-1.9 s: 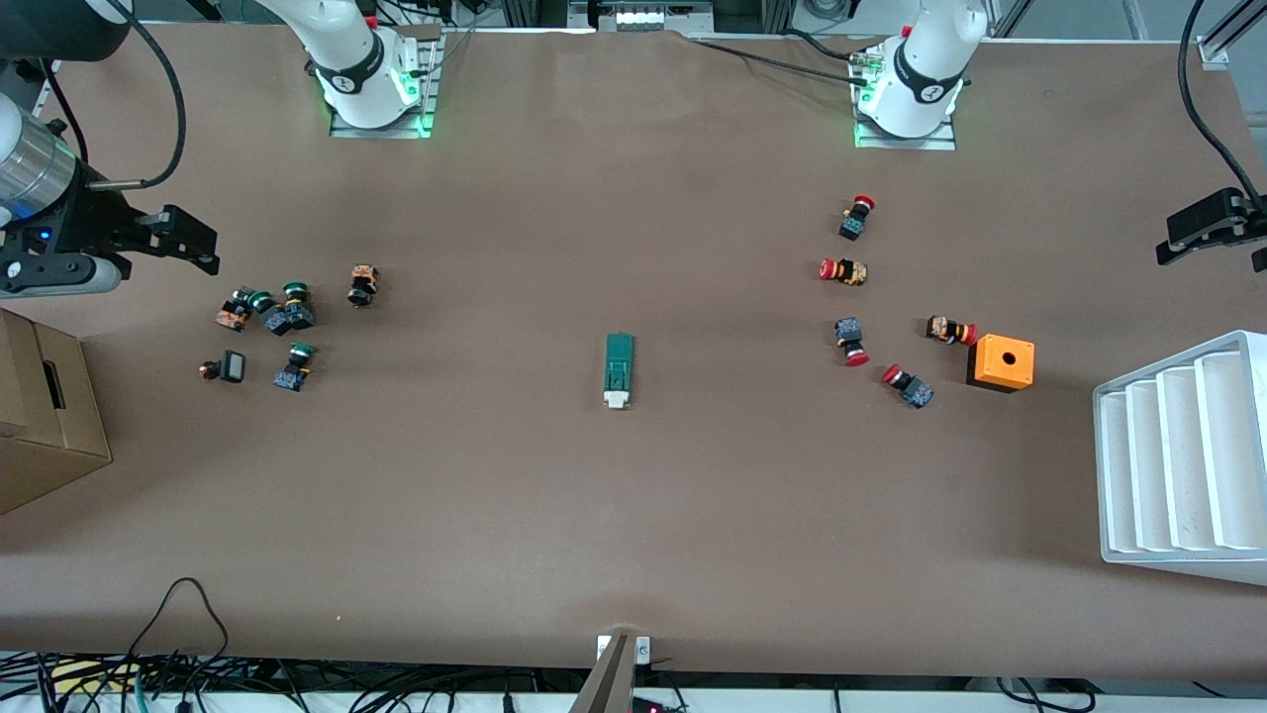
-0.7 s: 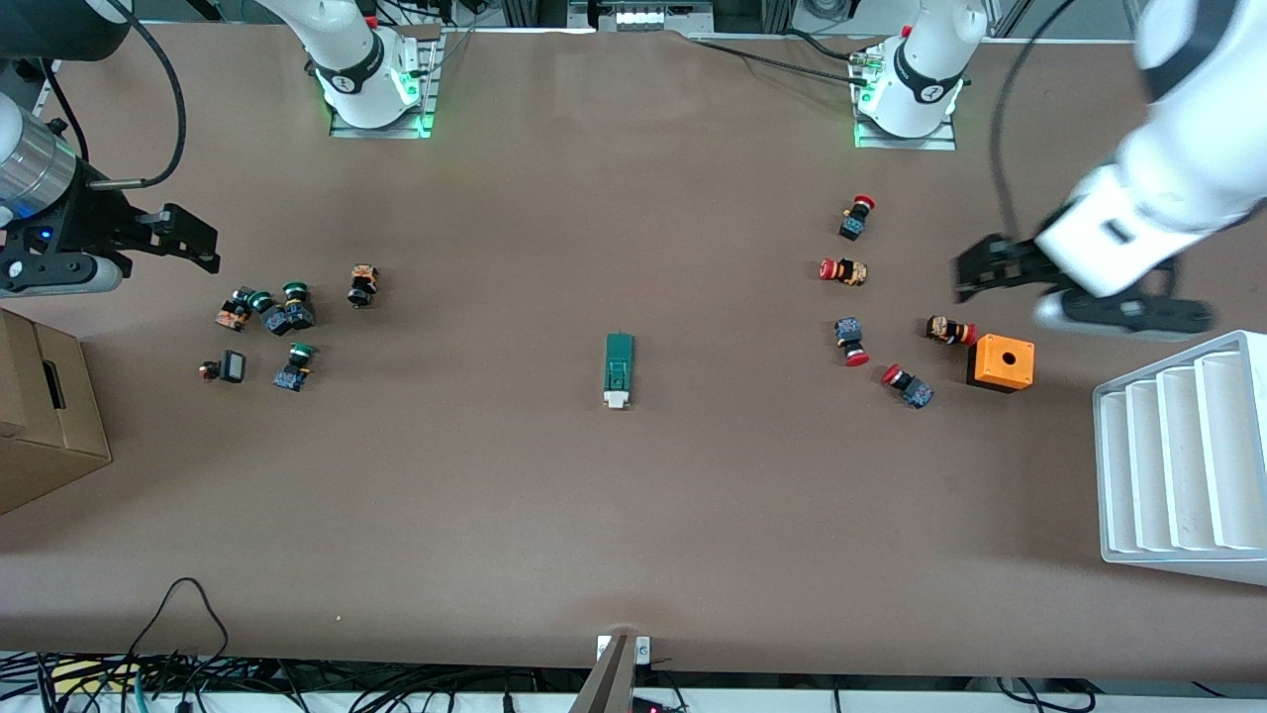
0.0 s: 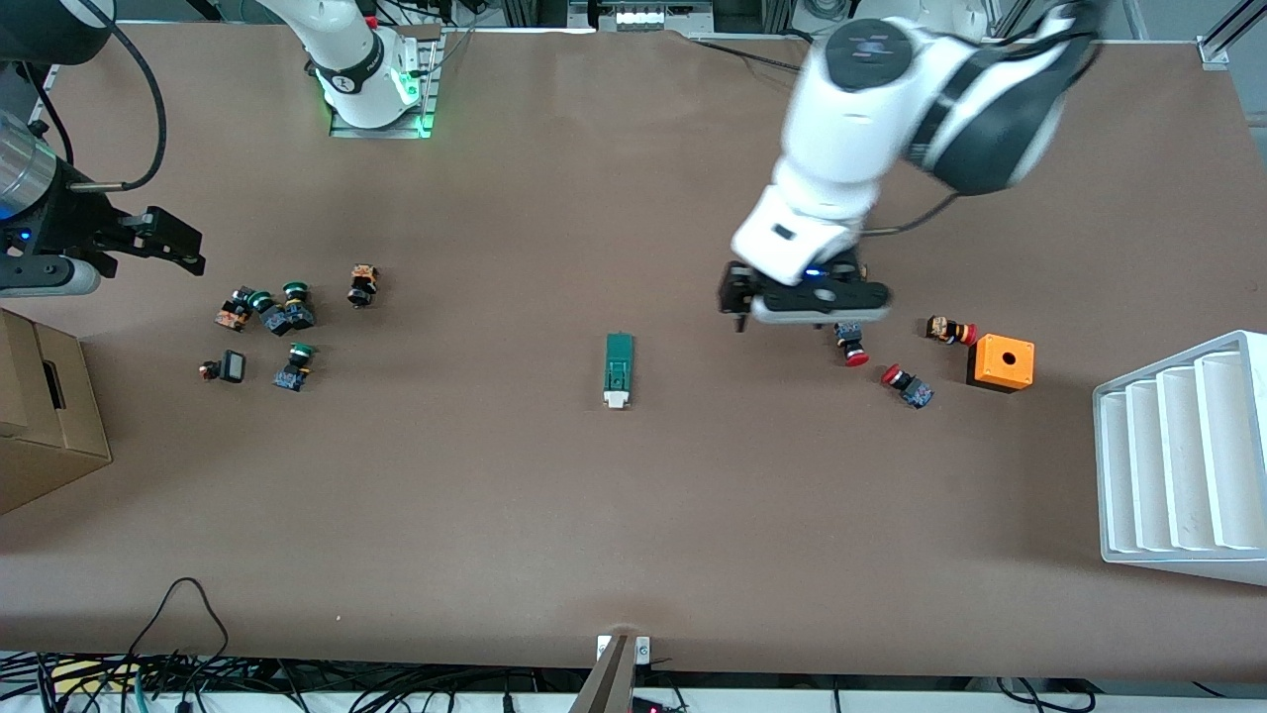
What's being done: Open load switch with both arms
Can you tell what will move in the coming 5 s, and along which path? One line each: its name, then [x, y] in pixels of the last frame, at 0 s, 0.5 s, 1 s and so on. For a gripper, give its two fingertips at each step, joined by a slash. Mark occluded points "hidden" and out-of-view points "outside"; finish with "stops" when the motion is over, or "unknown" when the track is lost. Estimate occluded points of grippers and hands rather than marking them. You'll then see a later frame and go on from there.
robot's left gripper: [739, 326]/[810, 324] [647, 333]/[712, 325] [592, 329]/[651, 323] [584, 330]/[639, 330] [594, 337]/[646, 338] [590, 341]/[640, 342] [589, 347]/[638, 349] [601, 353]/[633, 354] stops
robot's right gripper: [117, 271]/[197, 269] [88, 269]/[168, 271] [85, 275]/[168, 278] [159, 316]/[233, 316] [276, 385]/[334, 404] [404, 404]/[445, 441] [531, 404]/[556, 451] [593, 383]/[609, 431] [606, 398]/[615, 431] [610, 397]/[615, 426] [610, 388]/[615, 417]

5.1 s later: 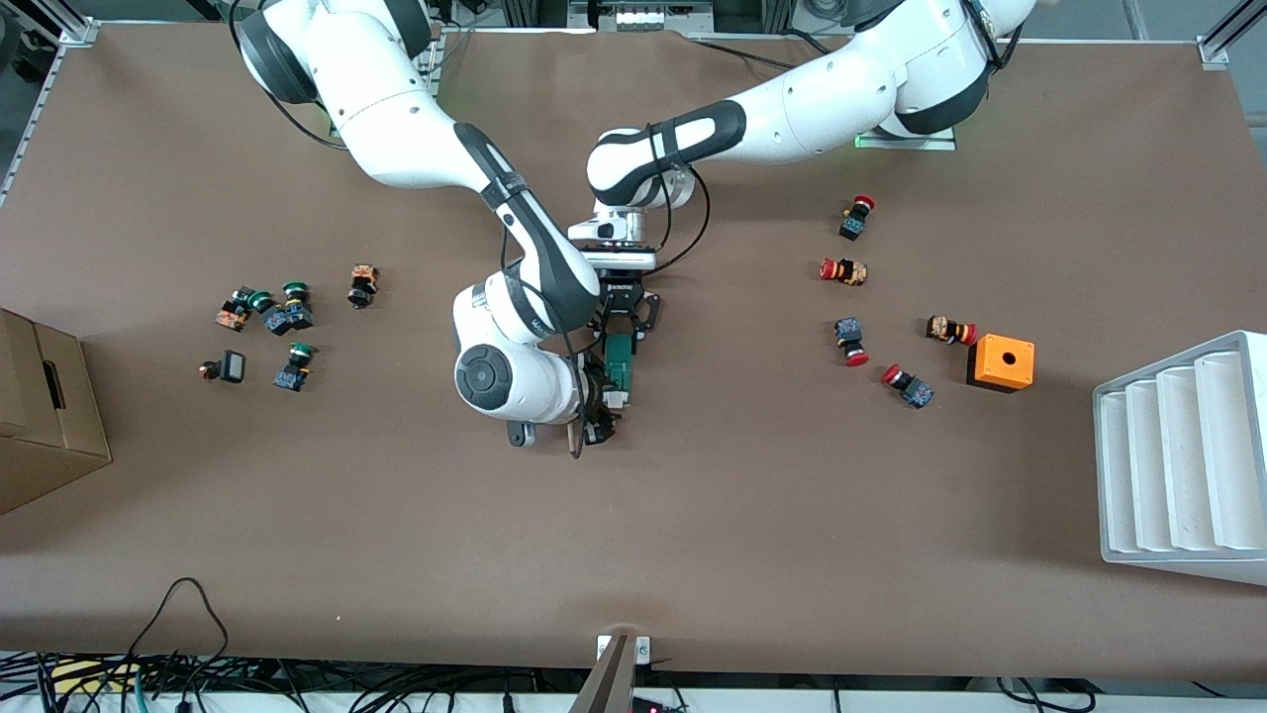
robot's right gripper: [611, 387]/[615, 417] [614, 388]/[618, 417] [614, 386]/[617, 411] [615, 390]/[616, 408] [616, 390]/[617, 407] [616, 389]/[618, 406] [625, 373]/[627, 385] [623, 363]/[625, 376] [618, 357]/[620, 369] [614, 347]/[616, 359] [612, 347]/[614, 359]

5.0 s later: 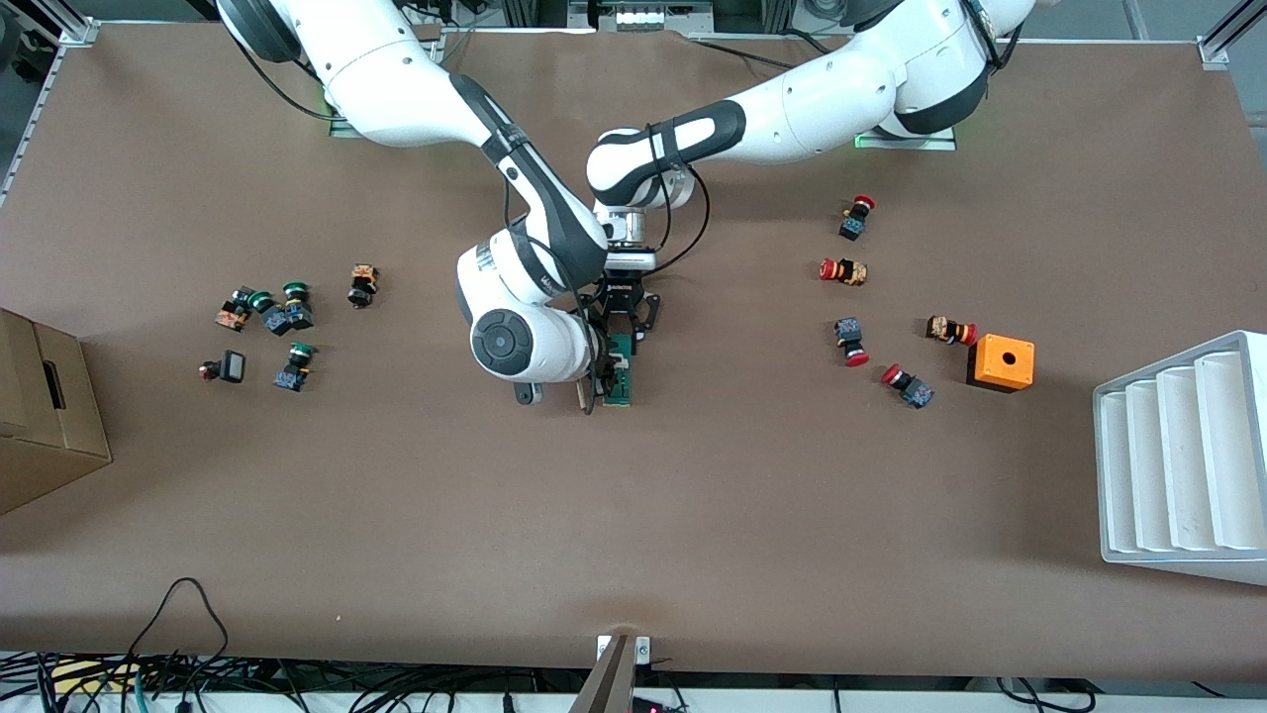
robot's left gripper: [606, 354]/[632, 355] [606, 354]/[632, 355] [606, 354]/[632, 355] [606, 354]/[632, 355] [606, 355]/[632, 355] [606, 355]/[632, 355] [606, 355]/[632, 355] [604, 355]/[632, 355] [591, 363]/[642, 363] [592, 353]/[644, 354] [583, 321]/[640, 319]
robot's right gripper: [612, 347]/[614, 359] [613, 346]/[615, 358] [614, 340]/[617, 352] [614, 342]/[617, 354] [614, 343]/[617, 355] [614, 345]/[617, 357] [608, 339]/[614, 367] [551, 343]/[569, 395] [426, 327]/[467, 369] [294, 305]/[351, 326] [181, 280]/[249, 278]

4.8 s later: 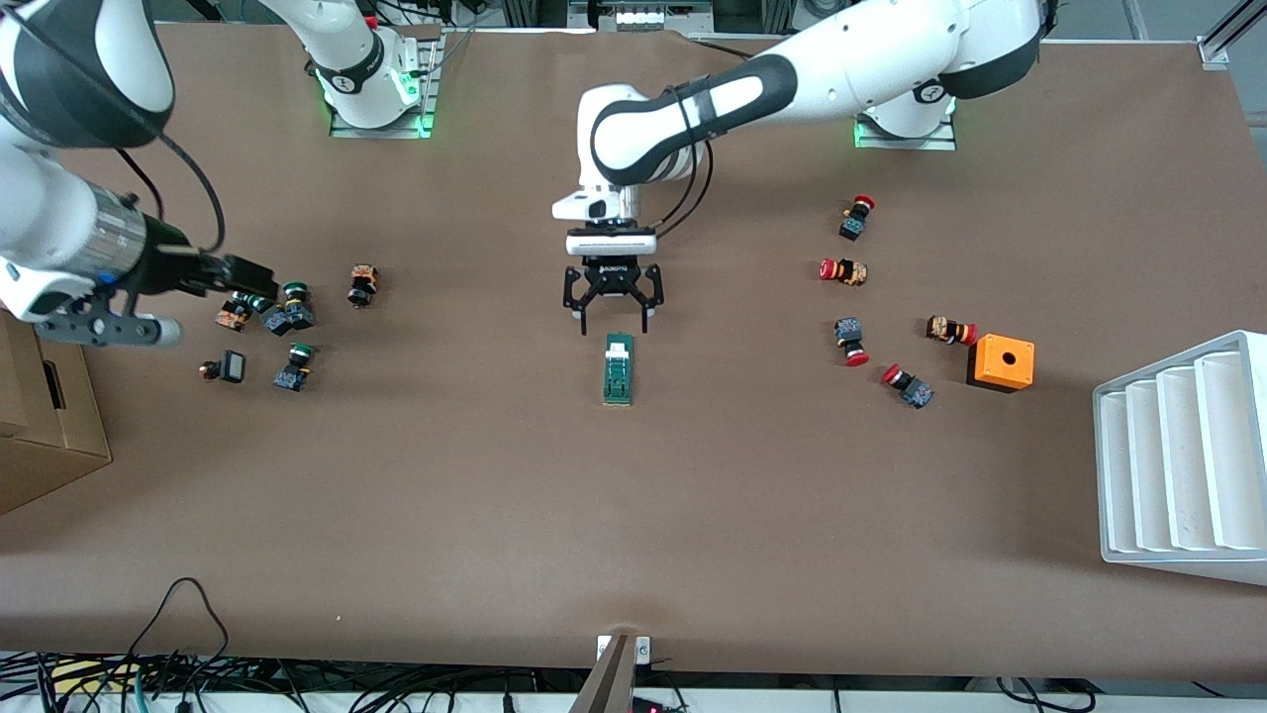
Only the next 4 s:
robot's left gripper: [587, 335]/[642, 333] [590, 307]/[650, 303] [617, 310]/[685, 302] [705, 333]/[781, 327] [831, 363]/[906, 358] [904, 379]/[976, 374] [996, 337]/[1069, 331] [1069, 317]/[1144, 315] [1073, 293]/[1152, 291]
robot's right gripper: [210, 291]/[275, 295] [158, 284]/[227, 278] [150, 298]/[221, 293] [137, 299]/[212, 292] [120, 288]/[195, 280] stops

